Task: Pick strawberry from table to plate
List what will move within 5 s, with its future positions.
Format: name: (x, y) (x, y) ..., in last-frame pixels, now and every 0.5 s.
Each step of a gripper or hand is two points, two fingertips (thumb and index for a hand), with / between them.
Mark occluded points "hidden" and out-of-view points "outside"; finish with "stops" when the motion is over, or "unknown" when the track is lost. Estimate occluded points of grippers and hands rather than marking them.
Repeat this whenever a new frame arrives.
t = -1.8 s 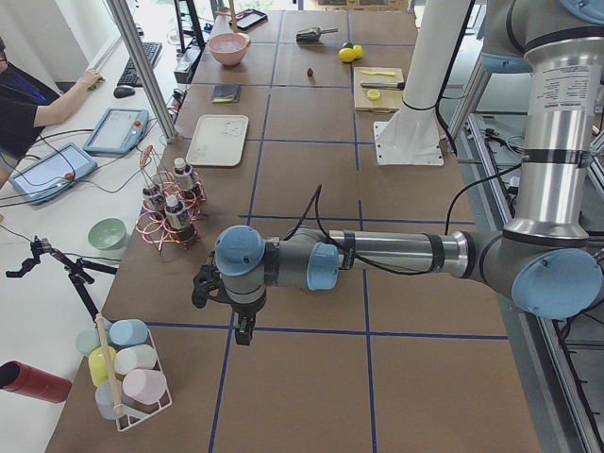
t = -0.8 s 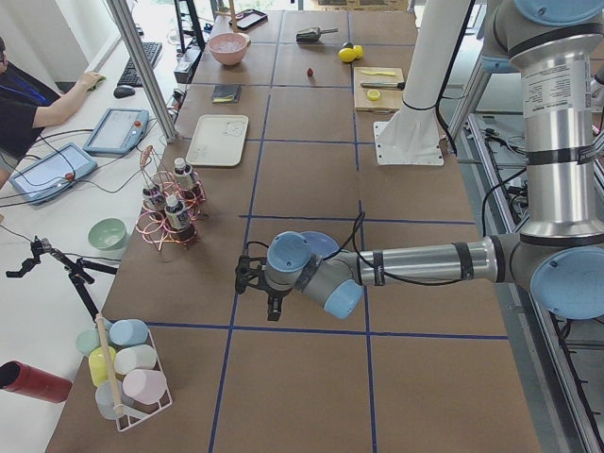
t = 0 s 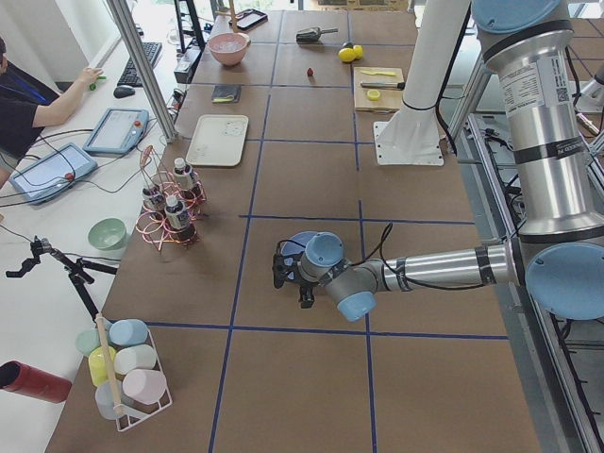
blue plate: (313, 259) (313, 259) (313, 259) (313, 259) (313, 258) (316, 252) (301, 218) (288, 183) (294, 161) (301, 138) (301, 137)
left gripper: (306, 308)/(307, 302) (308, 305)/(309, 299) (310, 302)/(311, 296) (313, 301)/(313, 295) (316, 301)/(316, 295) (318, 293)/(318, 288) (301, 259)/(301, 255) (287, 221)/(287, 217) (297, 190)/(297, 186) (306, 159)/(306, 155) (308, 155)/(308, 152)
human hand: (95, 69)/(104, 71) (57, 63)/(63, 62) (19, 57)/(22, 52) (4, 58)/(5, 50) (8, 64)/(8, 53) (8, 66)/(6, 56) (8, 66)/(6, 57) stops

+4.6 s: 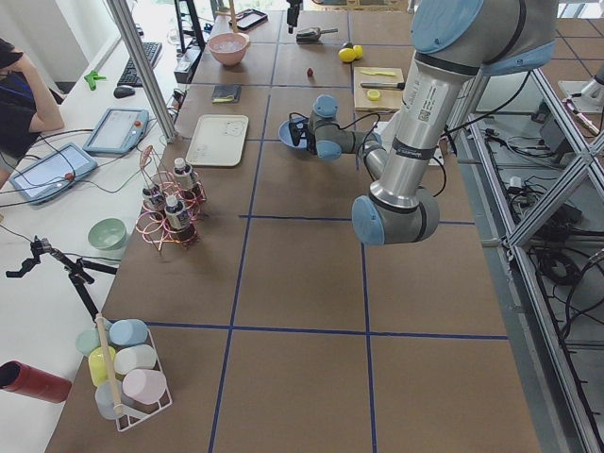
left gripper: (308, 153)/(308, 149) (308, 156)/(308, 152) (306, 155)/(306, 151) (303, 150)/(304, 146) (300, 147)/(301, 143) (296, 148)/(298, 144) (292, 148)/(295, 145) (290, 148)/(293, 145) (286, 149)/(290, 147) (273, 163)/(277, 161) (257, 190)/(261, 189)
right gripper: (290, 33)/(292, 32) (292, 37)/(294, 36) (296, 44)/(298, 43) (303, 54)/(304, 52) (307, 62)/(309, 60) (308, 66)/(310, 64) (309, 71)/(310, 68) (309, 73)/(311, 70) (306, 70)/(308, 67) (303, 78)/(304, 76) (302, 108)/(303, 106)

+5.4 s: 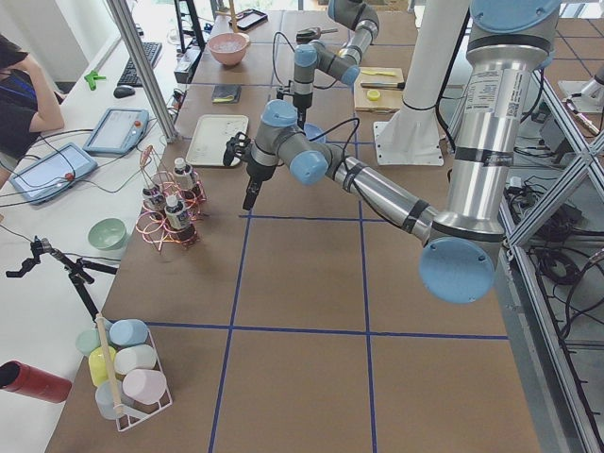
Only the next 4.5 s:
left gripper: (245, 210)/(249, 209) (241, 226)/(245, 224) (237, 242)/(240, 239) (236, 261)/(239, 258) (245, 292)/(247, 288) (254, 320)/(255, 316) (260, 330)/(262, 325) (264, 336)/(265, 331) (266, 338)/(267, 334) (267, 341)/(268, 336)
right gripper: (301, 129)/(302, 127) (296, 120)/(297, 118) (290, 112)/(292, 110) (286, 94)/(288, 93) (286, 52)/(288, 50) (287, 13)/(289, 12) outside outside outside outside

